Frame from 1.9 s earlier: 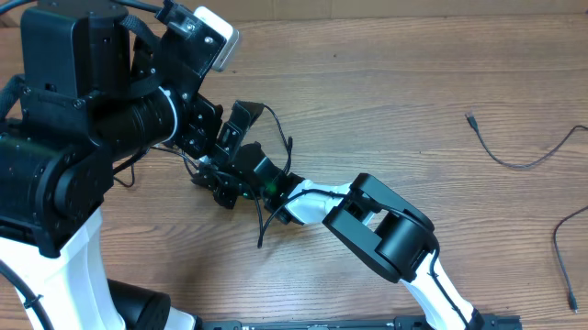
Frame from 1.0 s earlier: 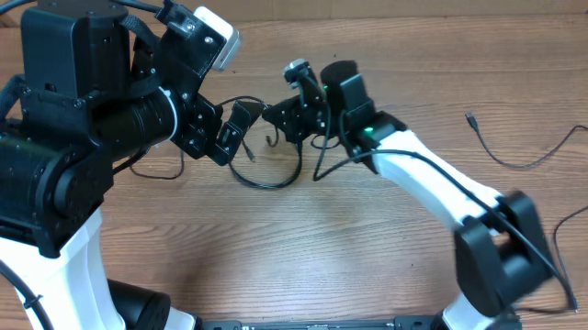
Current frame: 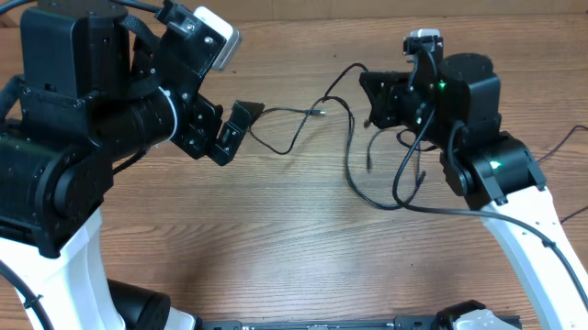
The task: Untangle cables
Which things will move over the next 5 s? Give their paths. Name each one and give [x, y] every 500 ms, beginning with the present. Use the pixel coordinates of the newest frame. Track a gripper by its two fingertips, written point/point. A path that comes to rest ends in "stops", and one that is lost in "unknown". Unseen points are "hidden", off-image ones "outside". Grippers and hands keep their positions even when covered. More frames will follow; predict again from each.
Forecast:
long black cable: [371, 146] [374, 144] [373, 145] [373, 144] [371, 143] [369, 142] [394, 125] [418, 109] [430, 131] [440, 151] [477, 143]
short black cable: [301, 123] [308, 129] [308, 133] [306, 133] [299, 131] [292, 129] [226, 124] [160, 118] [142, 127] [145, 136] [187, 133]
robot's left gripper: [202, 66]/[260, 109] [203, 54]/[262, 98] [231, 93]/[278, 123] [266, 110]/[302, 126] [300, 127]/[316, 134] [289, 131]/[289, 131] [187, 104]/[188, 104] [101, 109]/[101, 109] [68, 122]/[68, 122] [99, 111]/[100, 111] [162, 102]/[162, 102]
robot's right gripper: [364, 77]/[364, 77] [366, 77]/[366, 77] [362, 76]/[362, 76] [362, 74]/[362, 74] [362, 73]/[362, 73] [370, 73]/[370, 73] [447, 71]/[447, 71] [543, 83]/[543, 83] [586, 95]/[586, 95] outside outside

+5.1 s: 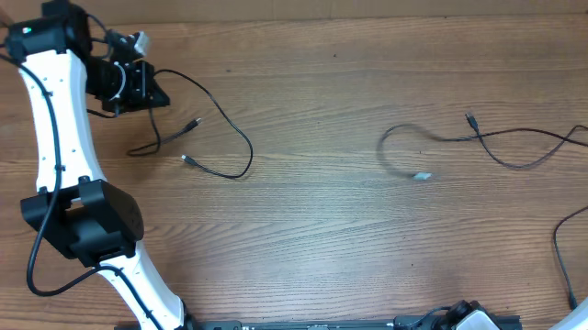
long black cable: [485, 142] [501, 153] [498, 160] [497, 163] [497, 163] [497, 163] [497, 163] [497, 163] [497, 163] [500, 165] [503, 170]
short black cable: [196, 133] [205, 132] [209, 132] [220, 134] [246, 138] [254, 140] [265, 135] [279, 129] [292, 123] [413, 98] [519, 90]
robot's left gripper: [170, 102]/[170, 102] [192, 102]/[193, 102] [199, 104]/[199, 104] [221, 102]/[221, 102] [273, 109]/[273, 109] [271, 118]/[271, 118] [266, 111]/[266, 112] [268, 113]/[270, 115] [250, 102]/[279, 131] [243, 102]/[273, 131] [242, 102]/[273, 131]
robot's right gripper: outside outside outside [584, 69]/outside [418, 68]/[431, 69] [327, 103]/[350, 85] [290, 119]/[316, 93] [292, 109]/[292, 109] [327, 88]/[327, 88] [440, 40]/[440, 40] outside

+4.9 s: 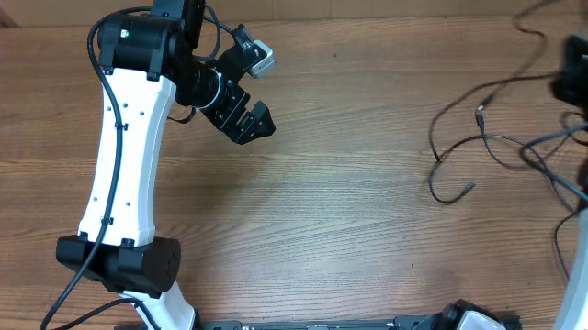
long black cable: [502, 167] [509, 181] stops
short black cable: [510, 78] [554, 138] [558, 147] [553, 145] [548, 142] stops
robot's right gripper: [583, 44]/[583, 44] outside outside outside outside [508, 84]/[531, 106] [400, 95]/[433, 102] [386, 100]/[420, 104] stops

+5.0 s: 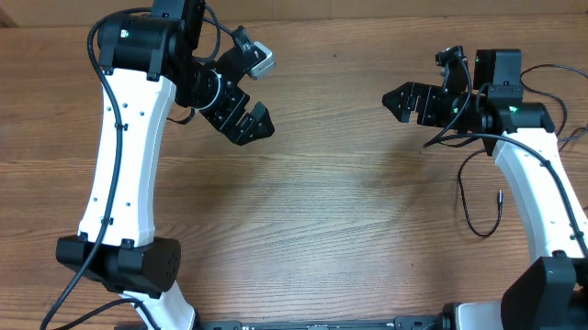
robot's left gripper: [241, 102]/[273, 132] [248, 54]/[282, 105] [238, 104]/[276, 158] [232, 167]/[270, 204] [192, 169]/[243, 188] [178, 184]/[227, 195] [173, 191]/[222, 197] [173, 192]/[221, 196] [162, 195]/[209, 192] stops

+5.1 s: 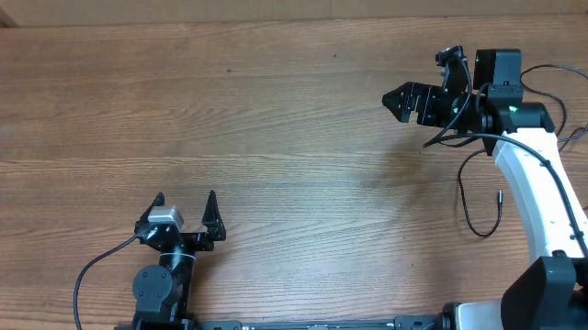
robot's right gripper: [386, 100]/[420, 104] [386, 99]/[420, 104] [386, 100]/[420, 104] [409, 92]/[452, 94] [426, 107]/[477, 96] [402, 169]/[446, 151] [395, 194]/[436, 179] [397, 197]/[439, 183] [401, 195]/[444, 180] [408, 189]/[451, 182] [409, 188]/[452, 182]

